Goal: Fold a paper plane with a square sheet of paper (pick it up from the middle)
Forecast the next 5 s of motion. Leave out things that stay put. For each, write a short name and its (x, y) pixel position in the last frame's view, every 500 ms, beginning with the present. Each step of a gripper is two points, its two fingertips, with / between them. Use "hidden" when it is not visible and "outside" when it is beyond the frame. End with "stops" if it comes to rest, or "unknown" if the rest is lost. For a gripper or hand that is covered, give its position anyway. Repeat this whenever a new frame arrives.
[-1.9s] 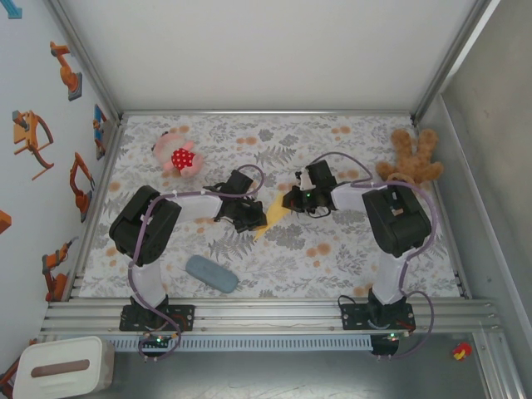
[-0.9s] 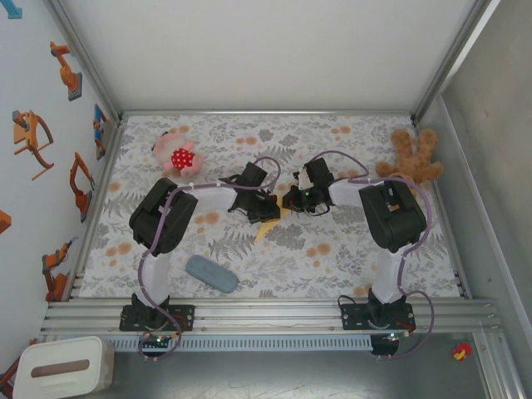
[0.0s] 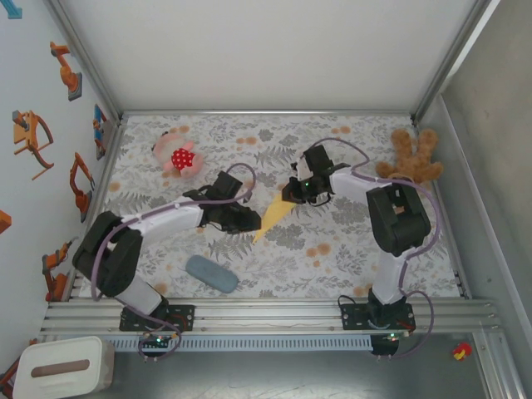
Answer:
yellow paper plane: (275, 212) (275, 212) (275, 212) (276, 211) (275, 211) (247, 195) (252, 205) (261, 210) (263, 209) (262, 209) (264, 202)
robot's left gripper: (252, 228)/(259, 227) (207, 201)/(230, 195) (189, 214)/(214, 205) (193, 217)/(217, 207) (192, 217)/(216, 207) (192, 212)/(212, 198) (206, 214)/(226, 199) (232, 219)/(247, 210) (243, 214)/(255, 207) (251, 203)/(256, 200) (252, 206)/(252, 206)
robot's right gripper: (282, 199)/(282, 199) (268, 192)/(285, 194) (261, 209)/(276, 210) (272, 212)/(279, 212) (279, 208)/(279, 208) (256, 190)/(256, 190) (257, 205)/(258, 205) (269, 209)/(269, 209) (270, 208)/(271, 208) (270, 208)/(270, 209) (272, 202)/(273, 202)

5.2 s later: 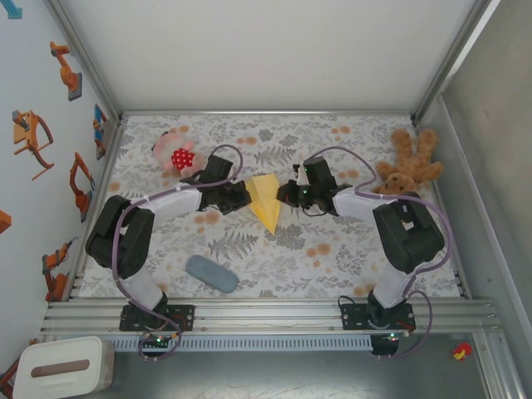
yellow paper plane: (265, 199) (265, 206) (263, 208) (262, 210) (262, 210) (262, 210) (262, 210) (262, 210) (267, 204) (275, 193) (283, 183)
robot's left gripper: (250, 202)/(250, 202) (250, 208)/(250, 208) (251, 209)/(251, 208) (251, 209)/(251, 208) (251, 209)/(252, 208) (252, 209)/(252, 209) (252, 209)/(252, 209) (252, 209)/(252, 209) (251, 209)/(253, 208) (243, 208)/(251, 204) (203, 203)/(225, 191)
robot's right gripper: (276, 196)/(276, 196) (278, 204)/(279, 204) (279, 200)/(286, 202) (265, 216)/(274, 217) (257, 218)/(267, 219) (256, 221)/(267, 222) (252, 223)/(265, 223) (257, 221)/(265, 221) (261, 222)/(267, 222) (265, 223)/(267, 223) (279, 201)/(279, 201)

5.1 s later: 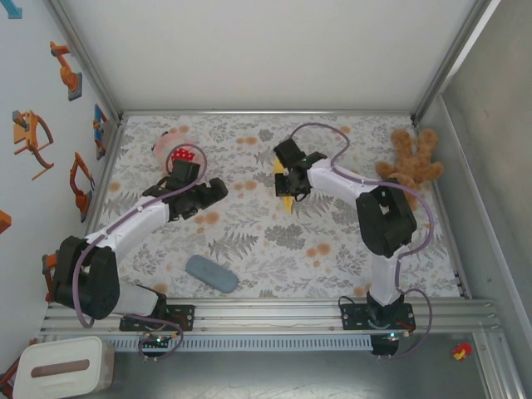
yellow paper plane: (285, 180) (289, 178) (292, 176) (295, 174) (296, 172) stops
robot's left gripper: (197, 204)/(222, 192) (190, 208)/(215, 196) (192, 209)/(216, 197) (192, 210)/(217, 198) (189, 203)/(214, 191) (155, 187)/(183, 174) (131, 204)/(161, 193) (133, 196)/(163, 188) (144, 190)/(172, 187) (151, 187)/(178, 186) (150, 187)/(177, 185)
robot's right gripper: (285, 191)/(285, 191) (295, 182)/(295, 182) (293, 185)/(298, 185) (293, 184)/(301, 183) (293, 179)/(303, 178) (325, 157)/(347, 159) (384, 190)/(406, 198) (373, 194)/(395, 200) (366, 188)/(388, 191) (359, 183)/(387, 186) (359, 183)/(387, 186)

